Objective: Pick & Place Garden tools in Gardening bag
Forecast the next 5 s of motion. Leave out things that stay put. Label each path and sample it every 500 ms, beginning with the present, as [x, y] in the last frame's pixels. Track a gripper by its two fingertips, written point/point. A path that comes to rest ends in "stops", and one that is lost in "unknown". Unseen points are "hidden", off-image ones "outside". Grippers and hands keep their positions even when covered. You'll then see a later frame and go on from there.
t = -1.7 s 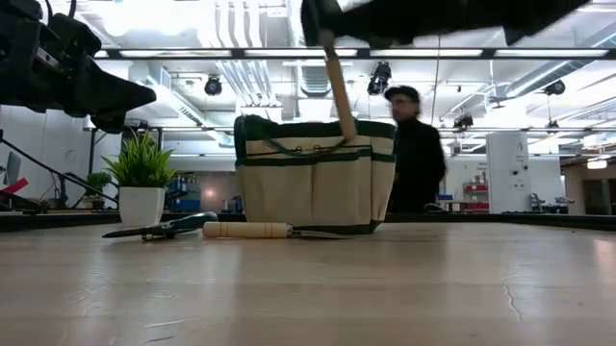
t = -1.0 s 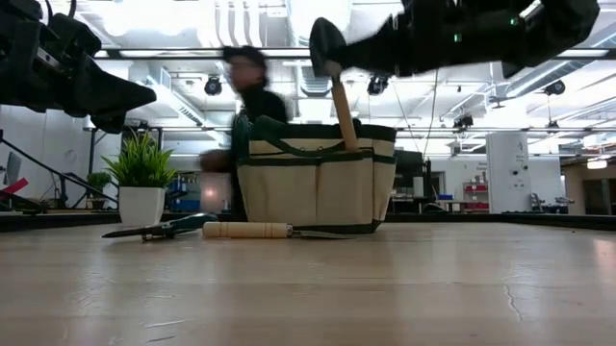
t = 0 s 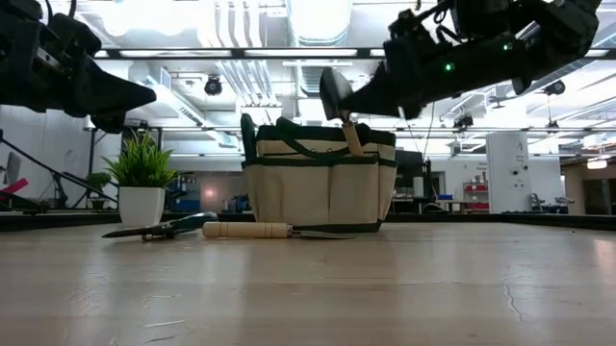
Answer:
narrow trowel with wooden handle: [349, 136] [359, 140] [369, 144] [377, 148] stops
wide trowel with wooden handle: [277, 231] [277, 231] [277, 231] [277, 231] [277, 231] [277, 231] [277, 231] [277, 231] [277, 231] [282, 200] [309, 46]
robot's left gripper: [155, 100]/[154, 98] [155, 100]/[154, 98] [155, 100]/[154, 98] [155, 100]/[154, 99] [157, 90]/[155, 88] [165, 66]/[164, 61] [205, 120]/[206, 105] [252, 179]/[257, 183] [251, 225]/[257, 231] [264, 213]/[265, 213] [315, 65]/[311, 52]
robot's right gripper: [339, 107]/[342, 109] [357, 134]/[363, 136] [379, 95]/[379, 97] [397, 92]/[391, 98] [394, 115]/[392, 117] [392, 109]/[391, 110] [391, 109]/[390, 110] [391, 110]/[390, 110] [391, 109]/[390, 110] [396, 98]/[395, 98] outside

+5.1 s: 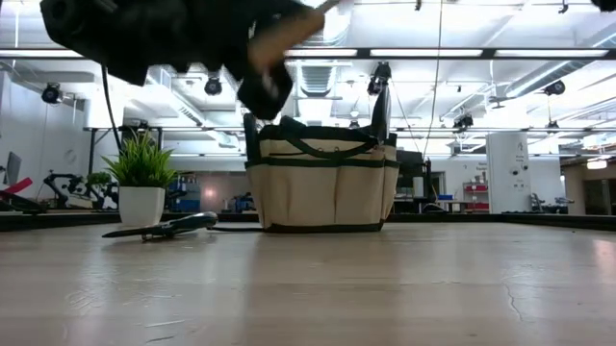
wide trowel with wooden handle: [314, 15] hidden hidden hidden hidden [348, 2] [331, 68] [306, 100] [307, 118] [309, 147] [310, 159]
robot's left gripper: [319, 2]/outside outside outside outside outside outside outside outside outside outside outside
robot's right gripper: outside outside outside outside outside outside [350, 39]/[350, 39] [308, 51]/[308, 51] [308, 47]/[308, 47] [306, 99]/[307, 98] [300, 123]/[300, 123]

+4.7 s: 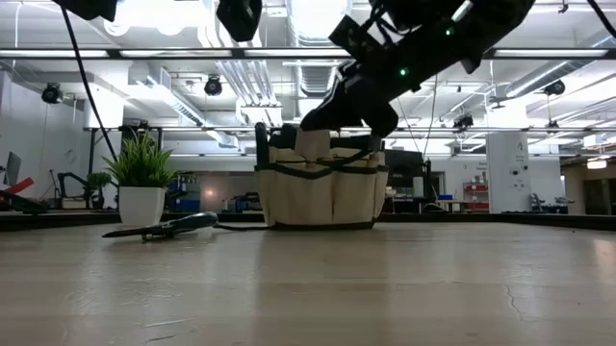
dark green pruning shears: [164, 227] [164, 227] [164, 227] [164, 227] [161, 227] [148, 227] [139, 182] [152, 120] [191, 49] [209, 7] [198, 9]
robot's left gripper: outside outside [272, 77]/[273, 56] [221, 149]/[234, 142] [210, 205]/[227, 204] [210, 223]/[217, 223] [207, 202]/[210, 200] [249, 57]/[251, 49] outside outside outside
robot's right gripper: [303, 125]/[303, 125] [300, 122]/[302, 118] [303, 86]/[306, 81] outside/[330, 2] outside outside [387, 25]/[374, 42] outside/[375, 18] outside/[299, 22] outside/[259, 20] [265, 15]/[258, 56]

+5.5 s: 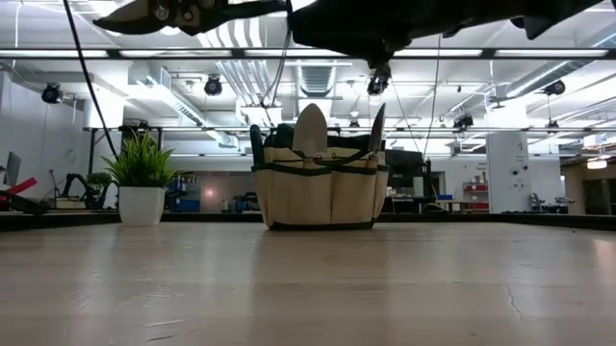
dark green pruning shears: [194, 12] [199, 15] [199, 22] [304, 60] [372, 73] [380, 91] [388, 109] [393, 122] [385, 118] [374, 104] [381, 133]
robot's left gripper: outside outside outside outside [269, 39]/[278, 20] [269, 57]/[274, 43] [204, 55]/[199, 41] [161, 41]/[151, 27] [152, 47]/[140, 35] [148, 50]/[135, 36] [148, 50]/[135, 36]
robot's right gripper: [289, 26]/[294, 38] [277, 19]/[281, 28] [281, 46]/[282, 46] [330, 30]/[330, 31] [391, 28]/[391, 28] [408, 39]/[408, 39] [406, 67]/[407, 67] [398, 70]/[398, 70] [378, 61]/[378, 61] [370, 55]/[370, 55] [381, 87]/[381, 88]

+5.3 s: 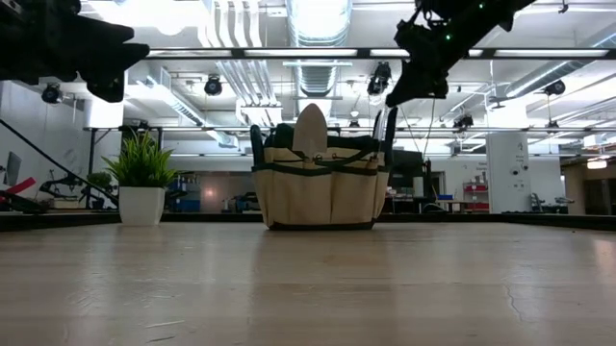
robot's left gripper: [149, 52]/[136, 39] [150, 61]/[137, 47] [146, 68]/[131, 56] [143, 68]/[128, 56] [142, 70]/[129, 59] [145, 71]/[135, 58] stops
robot's right gripper: [385, 103]/[386, 103] [378, 128]/[379, 129] [393, 99]/[394, 100] [422, 57]/[417, 71] [456, 71]/[447, 84] [472, 94]/[465, 104] stops

